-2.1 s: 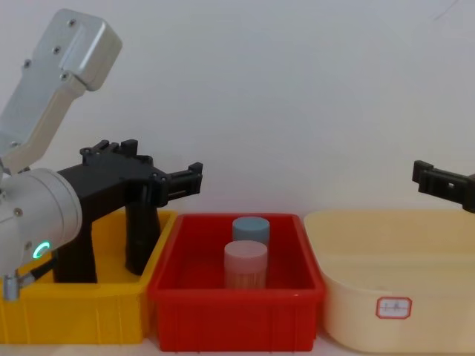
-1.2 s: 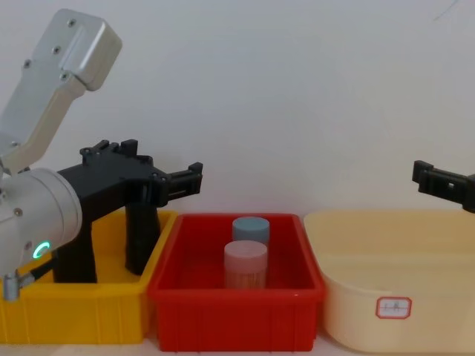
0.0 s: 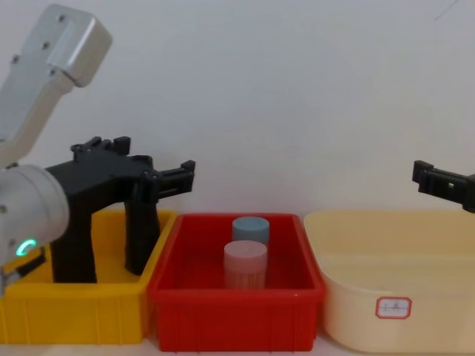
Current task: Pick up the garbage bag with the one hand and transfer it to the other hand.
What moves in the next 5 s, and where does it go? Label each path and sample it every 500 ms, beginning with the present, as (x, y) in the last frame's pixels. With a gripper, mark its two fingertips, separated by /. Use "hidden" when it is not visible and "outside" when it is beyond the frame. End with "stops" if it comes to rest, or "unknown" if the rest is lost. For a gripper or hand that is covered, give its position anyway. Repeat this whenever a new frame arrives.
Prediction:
black garbage bag roll: (72, 242) (72, 242) (72, 242) (72, 242) (72, 242) (72, 242) (79, 234) (85, 225) (99, 181) (128, 99) (183, 82)
robot's left gripper: (129, 143)/(190, 169) (73, 159)/(131, 189) (29, 181)/(85, 209) (9, 187)/(65, 209) (13, 184)/(68, 204) (43, 187)/(94, 205) (61, 194)/(105, 209) (76, 197)/(101, 205) (100, 143)/(122, 151) (126, 46)/(148, 53) (187, 36)/(208, 39)

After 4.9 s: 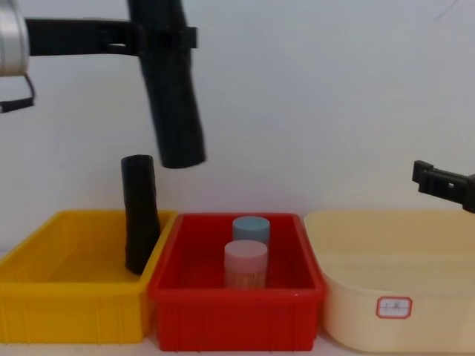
black garbage bag roll: (169, 79) (237, 94) (268, 98) (284, 101) (288, 101) (289, 101) (289, 101) (289, 101) (290, 101) (292, 100) (297, 99)
robot's left gripper: (172, 32)/(193, 36) (241, 48)/(263, 50) (277, 55)/(299, 55) (289, 56)/(312, 56) (292, 57)/(315, 56) (293, 57)/(316, 56) (293, 56)/(316, 56) (293, 57)/(316, 56) (293, 57)/(316, 56) (293, 56)/(316, 56) (286, 57)/(326, 56)
robot's right gripper: (415, 167)/outside (415, 167)/outside (398, 161)/(462, 150) (350, 149)/(407, 136) (301, 134)/(354, 122) (296, 140)/(347, 128) (287, 146)/(337, 135) (268, 140)/(317, 128) (254, 137)/(300, 126) (260, 134)/(286, 128) (265, 131)/(291, 125)

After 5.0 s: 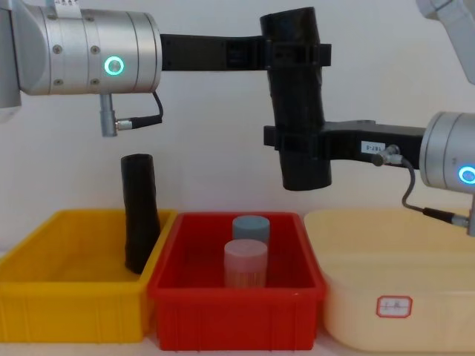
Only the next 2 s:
black garbage bag roll: (297, 99) (333, 96) (385, 118) (402, 242) (373, 268)
robot's left gripper: (286, 57)/(326, 56) (269, 58)/(319, 57) (228, 61)/(275, 60) (180, 71)/(228, 73) (164, 78)/(213, 82)
robot's right gripper: (265, 131)/(291, 125) (294, 124)/(321, 120) (350, 143)/(378, 141) (381, 177)/(415, 175) (380, 186)/(434, 184)

